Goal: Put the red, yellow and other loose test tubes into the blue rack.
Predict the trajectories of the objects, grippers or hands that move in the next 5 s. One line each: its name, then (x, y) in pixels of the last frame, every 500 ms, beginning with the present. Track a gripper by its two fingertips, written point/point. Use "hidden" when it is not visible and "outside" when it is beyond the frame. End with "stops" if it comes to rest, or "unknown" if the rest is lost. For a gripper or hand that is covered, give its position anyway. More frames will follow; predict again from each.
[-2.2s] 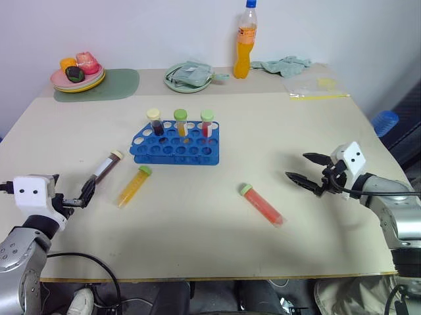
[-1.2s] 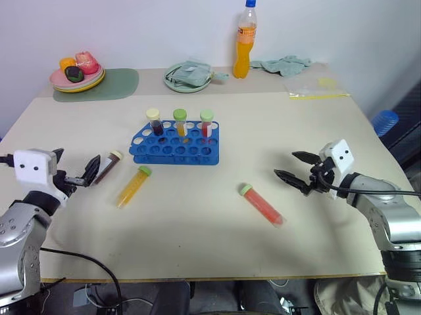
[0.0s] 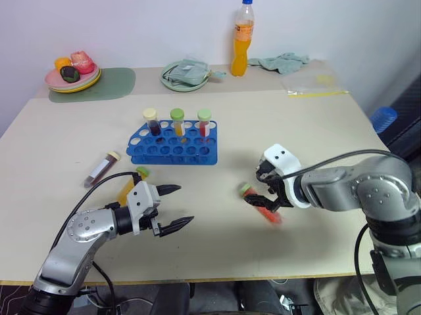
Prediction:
red test tube with light green cap: (261, 205) (261, 206) (232, 167) (210, 141) (196, 133) (195, 135) (195, 136) (195, 139) (197, 142) (199, 144) (200, 143)
yellow test tube with green cap: (132, 188) (132, 188) (131, 188) (129, 189) (126, 190) (126, 190) (126, 190) (126, 190) (126, 190) (128, 185) (131, 166)
left gripper: (182, 187)/(194, 217) (183, 185)/(198, 213) (157, 172)/(178, 193) (144, 161)/(168, 176) (143, 154)/(168, 168) (140, 157)/(165, 171) (137, 161)/(162, 175) (129, 166)/(152, 178) (120, 175)/(138, 185) (117, 178)/(133, 186) (123, 160)/(138, 170)
right gripper: (259, 177)/(244, 198) (264, 193)/(250, 203) (237, 159)/(226, 169) (214, 133)/(204, 142) (199, 125)/(188, 132) (199, 127)/(187, 133) (198, 129)/(186, 134) (204, 137)/(192, 153) (212, 149)/(202, 175) (216, 155)/(206, 188) (216, 157)/(205, 189)

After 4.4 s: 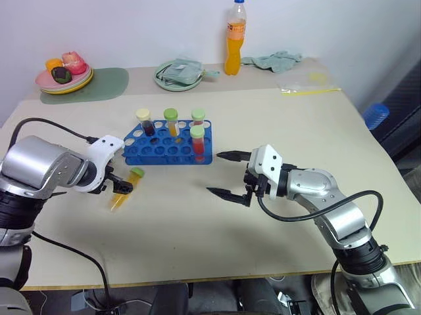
yellow test tube with green cap: (127, 189) (130, 170) (133, 151) (164, 124) (174, 133) (179, 131) (177, 136) (175, 142) (174, 144) stops
dark brown test tube with cream cap: hidden hidden hidden (101, 170) (102, 169) (103, 169) (102, 170) (100, 170) (99, 170) (97, 173) (78, 108)
left gripper: (116, 181)/(132, 189) (122, 164)/(137, 173) (127, 146)/(142, 157) (154, 123)/(174, 125) (167, 129)/(182, 132) (172, 128)/(187, 131) (141, 120)/(163, 124) (101, 110)/(132, 114) (92, 150)/(120, 159) (93, 163)/(108, 170) (74, 100)/(91, 104)
right gripper: (216, 155)/(206, 188) (216, 157)/(205, 189) (216, 159)/(204, 191) (221, 161)/(207, 188) (224, 161)/(210, 187) (225, 161)/(209, 187) (224, 161)/(209, 188) (223, 161)/(209, 189) (219, 159)/(204, 187) (221, 161)/(205, 186) (223, 161)/(207, 187)

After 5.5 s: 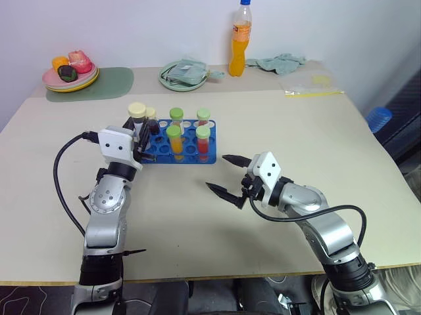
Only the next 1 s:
dark brown test tube with cream cap: (139, 127) (144, 133) (149, 144)
left gripper: (131, 117)/(148, 119) (136, 122)/(154, 122) (139, 122)/(165, 127)

